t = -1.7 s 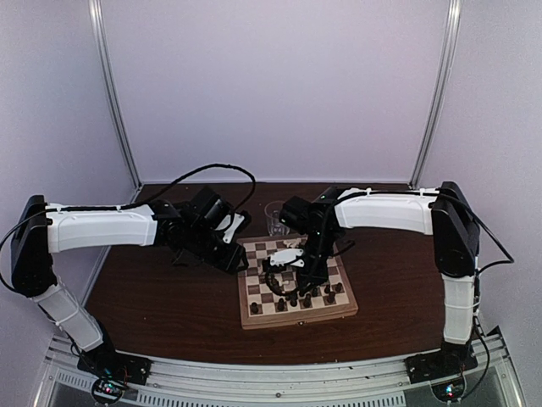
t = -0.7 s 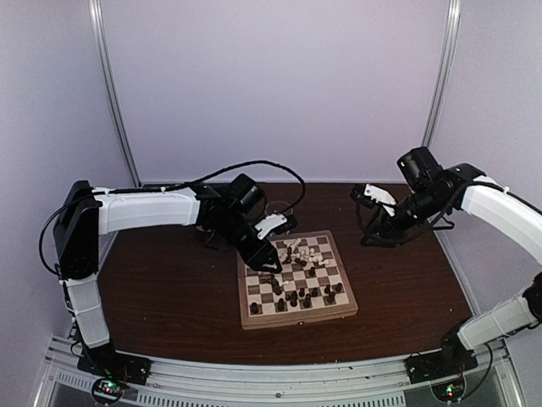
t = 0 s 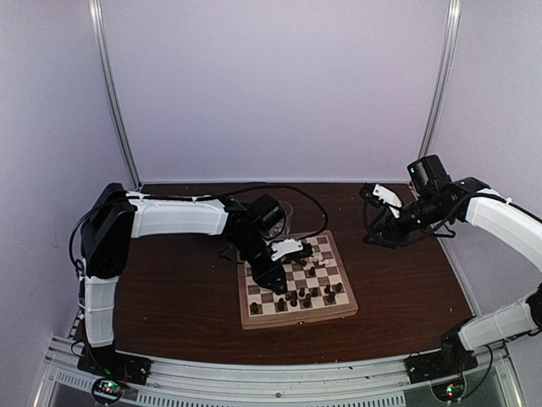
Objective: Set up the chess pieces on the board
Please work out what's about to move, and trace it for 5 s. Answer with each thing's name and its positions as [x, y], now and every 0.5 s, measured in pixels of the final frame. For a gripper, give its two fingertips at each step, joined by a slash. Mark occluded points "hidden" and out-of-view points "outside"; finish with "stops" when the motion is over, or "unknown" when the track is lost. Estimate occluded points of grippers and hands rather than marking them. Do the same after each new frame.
dark chess pawn: [285, 294] [287, 294] [287, 294] [290, 291] [293, 288] [294, 287] [296, 286] stops
robot's left gripper: [283, 285]/[285, 293] [285, 290]/[287, 298] [284, 290]/[286, 298] [288, 284]/[291, 294] [288, 279]/[292, 288] [285, 273]/[289, 281] [289, 276]/[294, 283] [290, 280]/[294, 286] [294, 274]/[298, 276] [298, 273]/[303, 274] [296, 279]/[303, 280]

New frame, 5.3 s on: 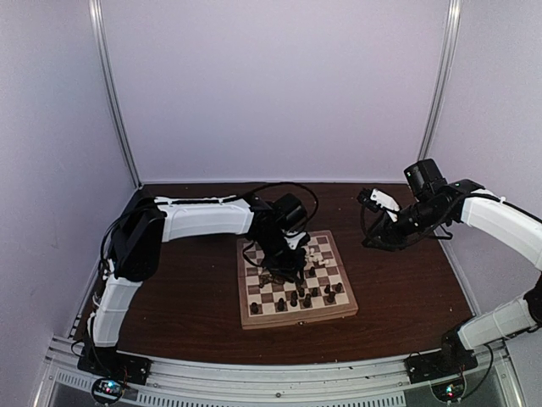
dark chess pawn: [299, 285] [300, 285] [300, 281] [299, 273] [281, 249] [247, 220] [227, 218] stops
robot's left gripper: [294, 282]/[303, 283] [298, 285]/[303, 285] [304, 278]/[307, 278] [297, 273]/[300, 273] [283, 252]/[286, 252] [241, 212]/[244, 212] [228, 213]/[230, 212] stops
robot's right gripper: [364, 244]/[368, 234] [364, 244]/[368, 234] [364, 244]/[368, 234] [364, 244]/[368, 234] [344, 257]/[346, 247] [307, 276]/[307, 267] [301, 284]/[301, 275] [299, 286]/[299, 278] [297, 287]/[297, 280] [297, 288]/[297, 285] [301, 288]/[301, 285]

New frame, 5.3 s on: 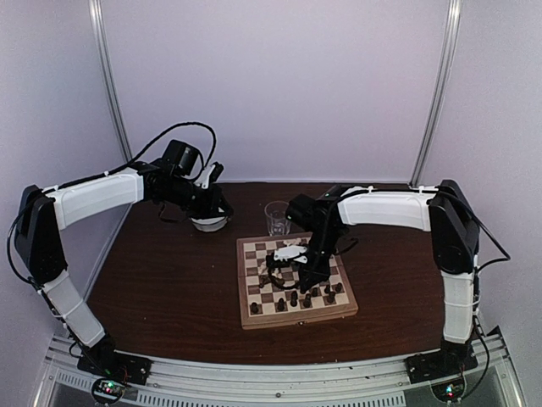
dark chess pawn: [229, 218] [229, 218] [229, 218] [229, 218] [230, 218] [234, 218] [264, 197] [276, 186] [282, 187] [283, 189] [284, 193]
robot's left gripper: [229, 213]/[232, 213] [229, 213]/[232, 213] [230, 214]/[232, 213] [230, 214]/[233, 213] [230, 214]/[233, 213] [234, 215]/[236, 214] [265, 192]/[267, 191] [278, 181]/[280, 181] [283, 181]/[284, 182] [283, 181]/[284, 182] [274, 187]/[279, 189]
robot's right gripper: [304, 289]/[304, 287] [304, 290]/[304, 288] [303, 291]/[303, 288] [303, 292]/[303, 288] [304, 293]/[304, 288] [307, 269]/[307, 262] [308, 211]/[312, 199] [287, 207]/[290, 197] [279, 205]/[280, 199] [277, 201]/[277, 199] [282, 209]/[283, 206]

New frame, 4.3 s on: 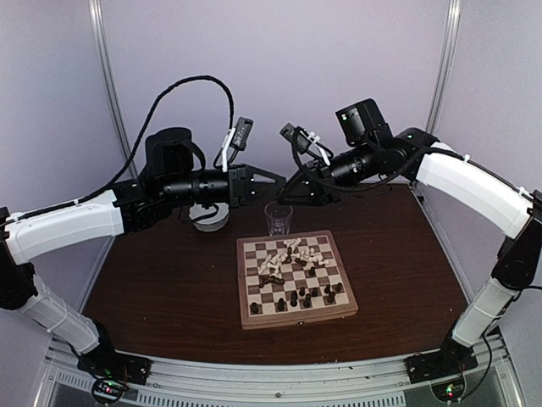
dark chess pawn: [282, 187] [283, 190] [286, 197] [285, 201] [285, 204] [278, 215] [270, 250] [284, 263] [290, 272] [289, 282] [290, 283]
robot's left gripper: [283, 181]/[285, 181] [278, 187]/[283, 188] [274, 195]/[280, 196] [281, 199]/[287, 199] [286, 201]/[288, 201] [278, 204]/[280, 205] [268, 248]/[270, 249] [286, 260]/[288, 262] [291, 266]/[292, 267] [290, 278]/[291, 280] [291, 278]/[292, 280]
robot's right gripper: [277, 201]/[278, 198] [280, 205]/[280, 203] [283, 213]/[283, 210] [283, 218]/[284, 215] [283, 220]/[284, 217] [298, 224]/[300, 213] [363, 245]/[368, 233] [371, 235]/[378, 223] [373, 233]/[381, 221] [381, 230]/[389, 219] [384, 229]/[393, 219]

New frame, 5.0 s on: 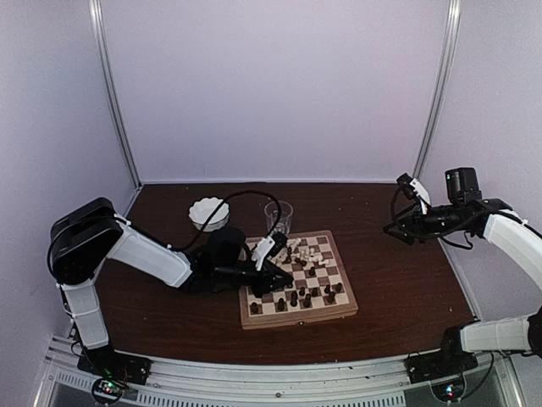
robot's left gripper: [290, 278]/[292, 280] [291, 283]/[292, 285] [291, 286]/[292, 288] [291, 286]/[293, 288] [292, 286]/[293, 288] [292, 286]/[294, 289] [291, 287]/[293, 291] [291, 287]/[293, 291] [289, 283]/[292, 287] [285, 278]/[288, 281] [282, 279]/[282, 280]

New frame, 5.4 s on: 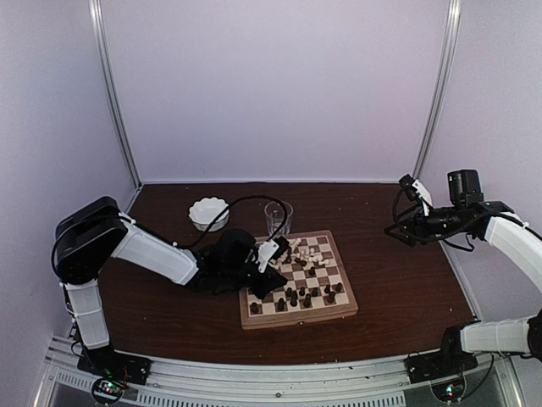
dark chess pawn: [312, 271] [312, 271] [312, 271] [312, 271] [312, 271] [312, 271] [312, 271] [312, 271] [310, 271] [293, 265] [274, 275]
robot's left gripper: [286, 282]/[286, 282] [288, 287]/[288, 287] [289, 288]/[289, 288] [283, 266]/[285, 268] [219, 168]/[245, 181] [192, 199]/[213, 207] [182, 189]/[204, 195] stops
robot's right gripper: [385, 230]/[394, 220] [385, 230]/[394, 220] [385, 230]/[394, 219] [386, 230]/[395, 219] [350, 233]/[354, 223] [318, 263]/[320, 250] [314, 271]/[316, 259] [312, 273]/[313, 264] [311, 271]/[311, 268] [294, 263]/[294, 260] [275, 271]/[275, 268]

